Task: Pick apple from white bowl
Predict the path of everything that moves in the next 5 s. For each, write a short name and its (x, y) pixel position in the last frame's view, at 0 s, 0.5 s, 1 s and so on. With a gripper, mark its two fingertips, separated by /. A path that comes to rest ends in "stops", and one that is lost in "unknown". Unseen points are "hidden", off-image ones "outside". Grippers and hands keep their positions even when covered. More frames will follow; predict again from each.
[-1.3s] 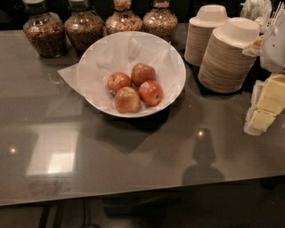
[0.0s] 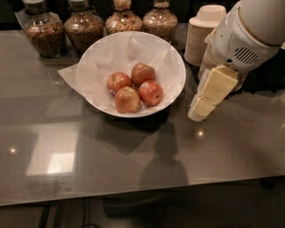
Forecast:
robot gripper: (194, 117)/(206, 41) (181, 116)/(199, 45) (163, 112)/(184, 48) (151, 99)/(169, 56) (144, 90)/(158, 63) (143, 94)/(157, 66) (142, 98)/(156, 69) (142, 100)/(158, 71) (142, 103)/(159, 73) (142, 105)/(158, 76) (142, 108)/(156, 79)

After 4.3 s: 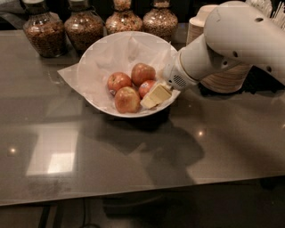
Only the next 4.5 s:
red apple with sticker: (151, 93) (151, 93) (151, 93) (151, 93) (151, 94) (150, 94) (149, 91) (145, 83) (145, 75) (146, 69)
dull red-yellow apple: (143, 75) (143, 75) (143, 75) (144, 76) (144, 76) (144, 76) (143, 76) (146, 87) (148, 91) (148, 91)
robot gripper: (142, 105)/(158, 75) (142, 107)/(156, 78) (143, 107)/(155, 80) (144, 105)/(153, 83) (144, 105)/(152, 83) (144, 105)/(152, 83) (143, 102)/(151, 81) (140, 94)/(148, 72) (143, 87)/(147, 62) (146, 82)/(146, 56)

